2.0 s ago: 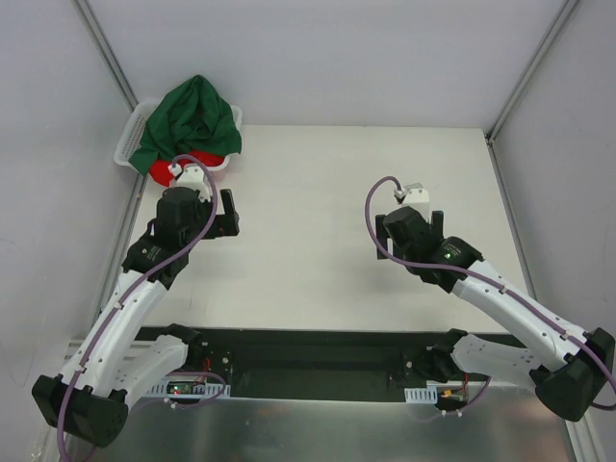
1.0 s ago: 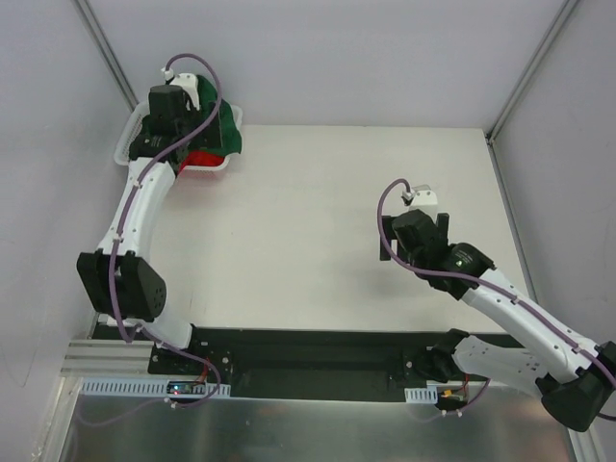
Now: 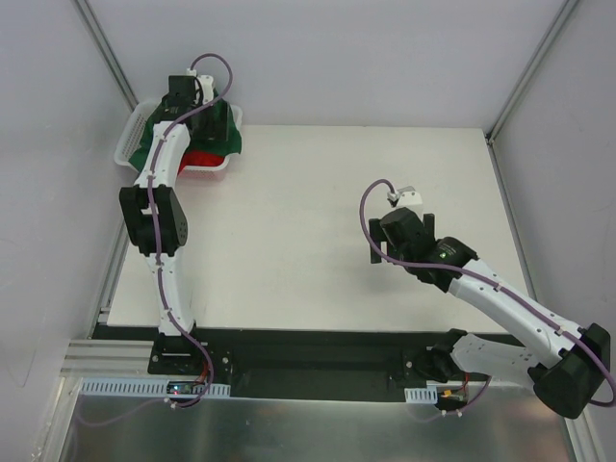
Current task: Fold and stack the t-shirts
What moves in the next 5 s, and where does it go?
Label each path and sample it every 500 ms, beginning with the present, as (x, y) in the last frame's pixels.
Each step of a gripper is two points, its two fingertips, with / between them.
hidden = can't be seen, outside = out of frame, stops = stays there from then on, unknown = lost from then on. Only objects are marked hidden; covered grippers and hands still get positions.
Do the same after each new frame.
green t-shirt: (189, 123) (189, 123) (189, 123) (189, 122) (189, 121) (189, 122) (189, 123) (201, 127) (266, 166) (318, 210) (329, 219)
robot's left gripper: (197, 132)/(226, 135) (204, 131)/(227, 133) (206, 138)/(218, 140) (207, 125)/(207, 125) (198, 123)/(216, 125) (209, 139)/(216, 140) (210, 138)/(210, 138) (241, 99)/(241, 99) (351, 167)/(351, 167) (395, 207)/(396, 208) (350, 190)/(376, 211)
robot's right gripper: (378, 247)/(413, 243) (377, 247)/(413, 244) (376, 248)/(411, 244) (375, 248)/(409, 245) (375, 248)/(410, 244) (375, 248)/(410, 244) (375, 248)/(410, 244) (374, 252)/(409, 249) (394, 242)/(430, 245) (457, 217)/(501, 229) (443, 228)/(486, 233)

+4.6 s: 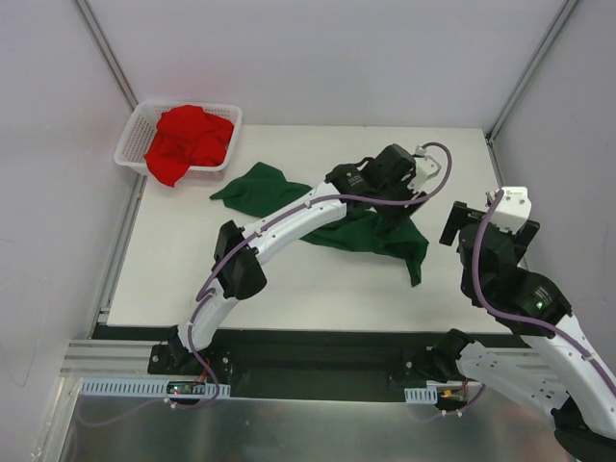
robot's left gripper: (391, 203)/(405, 219) (318, 178)/(346, 195) (261, 167)/(293, 177) (266, 183)/(297, 193) (267, 185)/(298, 194) (268, 196)/(298, 204) (257, 218)/(286, 221) (240, 205)/(269, 204) (233, 196)/(260, 194) (232, 189)/(258, 186) (236, 192)/(256, 188)
robot's right gripper: (460, 217)/(504, 229) (431, 234)/(472, 236) (388, 249)/(424, 246) (386, 245)/(421, 243) (376, 242)/(409, 244) (374, 242)/(403, 246) stops

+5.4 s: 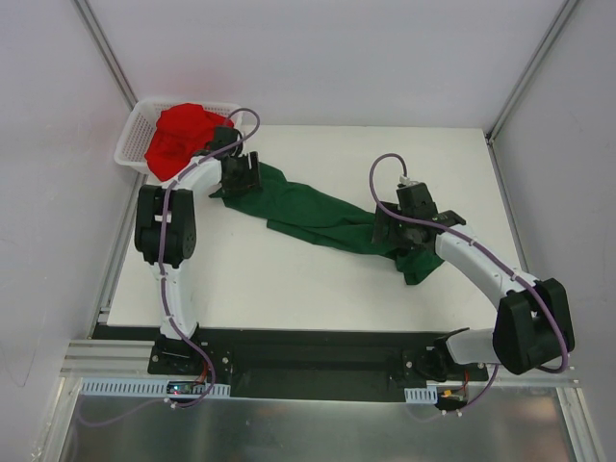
green t-shirt: (329, 219) (329, 219) (329, 219) (329, 219) (329, 219) (331, 218) (332, 217) (329, 224) (324, 234) (320, 244) (325, 257)
robot's left gripper: (243, 191)/(261, 188) (251, 195)/(264, 194) (257, 194)/(259, 194) (258, 194)/(259, 194) (258, 198)/(259, 198) (248, 187)/(249, 187) (236, 181)/(237, 181) (223, 188)/(224, 188) (202, 192)/(204, 192) (187, 207)/(188, 207) (148, 238)/(150, 238)
robot's right gripper: (373, 239)/(402, 243) (373, 239)/(402, 243) (371, 238)/(400, 243) (374, 244)/(383, 245) (390, 236)/(390, 236) (421, 220)/(421, 220) (445, 219)/(445, 219) (463, 220)/(463, 220) (488, 223)/(488, 223) (498, 225)/(498, 225) (525, 229)/(525, 229)

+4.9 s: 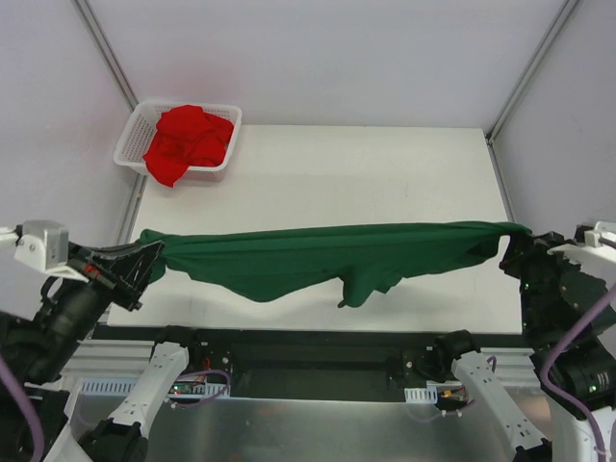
green t-shirt: (327, 257) (310, 260) (327, 253) stops
robot's left gripper: (154, 235)/(155, 235) (182, 187)/(183, 187) (230, 193)/(235, 192) (212, 181)/(243, 177) (200, 177)/(234, 174) stops
robot's right gripper: (521, 228)/(521, 228) (489, 207)/(489, 207) (438, 222)/(438, 222) (419, 219)/(448, 225) (377, 256)/(405, 254) (353, 291)/(377, 280) (342, 292)/(362, 280) (347, 289)/(365, 279) (349, 288)/(364, 280) (346, 273)/(366, 264) (352, 289)/(370, 280)

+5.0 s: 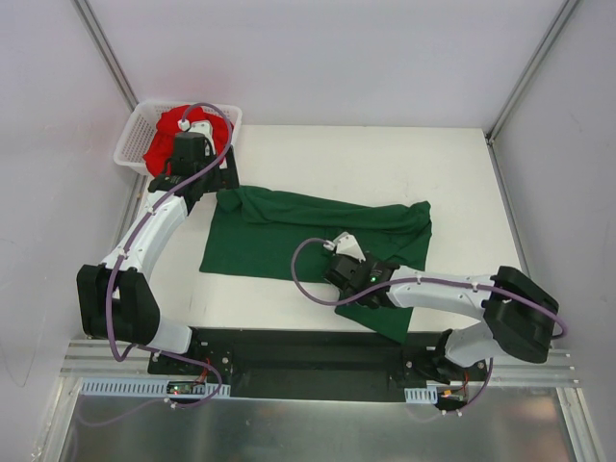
robot's left gripper: (202, 181)/(236, 178) (202, 181)/(236, 178) (202, 181)/(236, 178) (203, 181)/(236, 178) (203, 181)/(236, 178) (203, 181)/(236, 178) (212, 191)/(244, 188) (236, 217)/(267, 218) (245, 205)/(262, 205) (251, 207)/(251, 207) (264, 163)/(264, 163)
robot's right gripper: (352, 289)/(370, 280) (346, 293)/(362, 284) (349, 292)/(357, 288) (347, 290)/(355, 285) (348, 288)/(352, 286) (352, 286)/(352, 286) (357, 265)/(357, 265) (364, 261)/(364, 261) stops

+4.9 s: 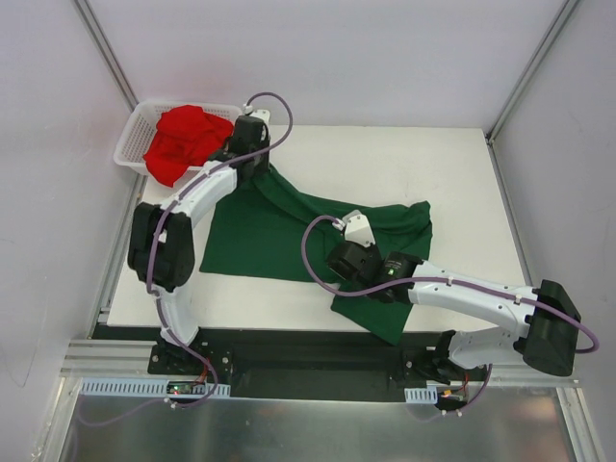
robot's left gripper: (263, 164)/(263, 164) (269, 172)/(270, 172) (276, 160)/(277, 160) (261, 165)/(288, 174) (253, 170)/(282, 179) (255, 190)/(282, 198) (268, 183)/(286, 188) (276, 186)/(276, 187) (279, 180)/(280, 181) (289, 154)/(289, 154) (273, 164)/(273, 164)

